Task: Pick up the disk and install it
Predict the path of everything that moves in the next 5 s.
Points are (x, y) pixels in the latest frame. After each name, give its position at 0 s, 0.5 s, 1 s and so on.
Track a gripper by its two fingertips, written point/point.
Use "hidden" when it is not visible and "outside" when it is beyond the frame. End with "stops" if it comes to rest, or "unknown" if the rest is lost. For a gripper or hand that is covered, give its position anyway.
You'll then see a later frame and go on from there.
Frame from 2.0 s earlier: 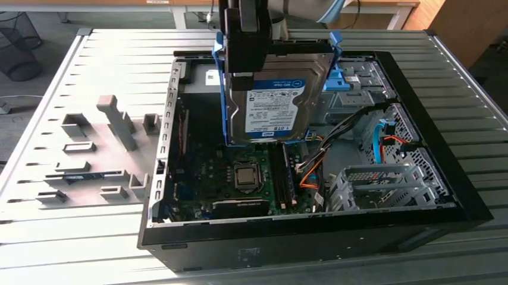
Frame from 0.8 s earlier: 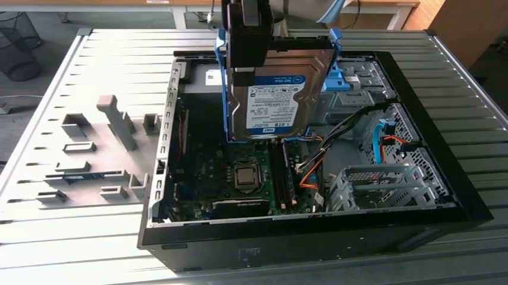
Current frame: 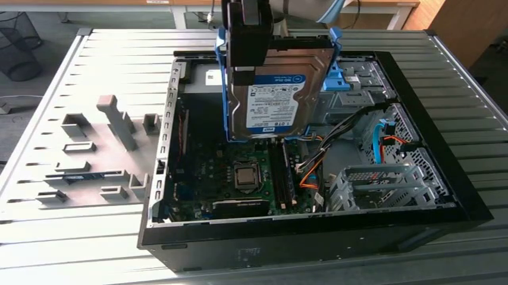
hard drive in blue caddy: (275, 88) (276, 87) (278, 86) (282, 85) (283, 85) (285, 85) stops
gripper: (249, 64)/(251, 82) (249, 63)/(251, 80) (252, 62)/(254, 79) (256, 62)/(258, 79) (256, 62)/(258, 79) (259, 62)/(262, 79) stops

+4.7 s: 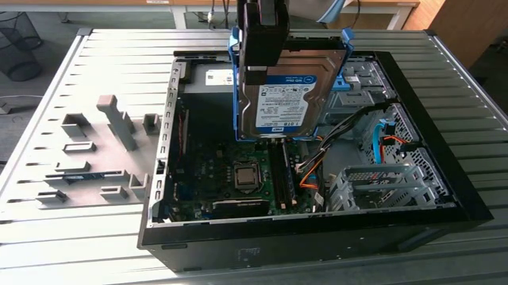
hard drive in blue caddy: (287, 88) (287, 88) (289, 88) (294, 88) (296, 91) (298, 96) (303, 97) (310, 97) (319, 98) (323, 103) (327, 109)
gripper: (260, 64)/(262, 81) (260, 64)/(262, 81) (260, 64)/(262, 81) (268, 64)/(271, 81) (269, 65)/(272, 82) (270, 71)/(273, 90) (272, 73)/(275, 91) (284, 73)/(287, 91) (294, 73)/(298, 91) (295, 76)/(299, 94) (298, 85)/(302, 105)

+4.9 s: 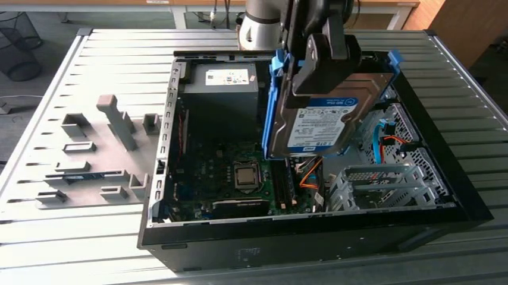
hard drive in blue caddy: (325, 108) (335, 111) (345, 113) (355, 115) (364, 119) (374, 122) (382, 125) (389, 126) (392, 128) (396, 130) (403, 130)
gripper: (297, 84)/(302, 103) (308, 87)/(313, 106) (325, 86)/(331, 106) (329, 88)/(336, 107) (332, 95)/(338, 116) (340, 99)/(347, 119) (356, 101)/(364, 121) (366, 103)/(374, 122) (367, 105)/(375, 125) (369, 107)/(378, 126) (378, 107)/(387, 126)

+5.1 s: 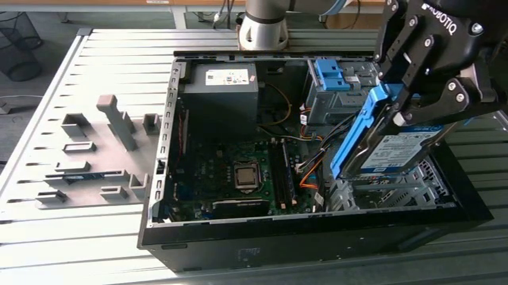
hard drive in blue caddy: (405, 130) (408, 130) (412, 131) (416, 131) (419, 132) (420, 134) (419, 135) (418, 137) (417, 138) (416, 141) (413, 147)
gripper: (379, 107)/(389, 126) (385, 107)/(395, 127) (386, 108)/(396, 127) (393, 108)/(403, 127) (398, 110)/(408, 128) (398, 112)/(408, 130) (398, 113)/(408, 132) (398, 114)/(407, 133) (397, 116)/(407, 134) (396, 118)/(405, 136) (394, 120)/(403, 139)

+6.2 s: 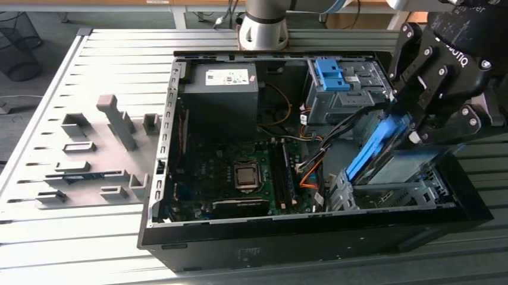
hard drive in blue caddy: (406, 159) (384, 183) (375, 192) stops
gripper: (393, 121)/(403, 139) (390, 122)/(402, 145) (388, 129)/(396, 147) (387, 138)/(390, 147) (385, 147)/(386, 147) (383, 150)/(383, 151) (382, 151)/(382, 151) (382, 151)/(382, 151) (382, 151)/(382, 151) (390, 151)/(390, 151) (403, 149)/(403, 150)

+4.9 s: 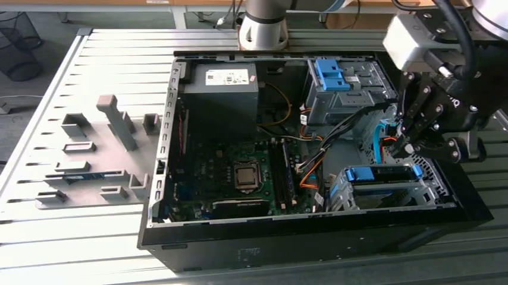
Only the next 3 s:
gripper: (401, 150)/(401, 150) (406, 148)/(407, 149) (410, 145)/(410, 145) (410, 141)/(411, 141) stops

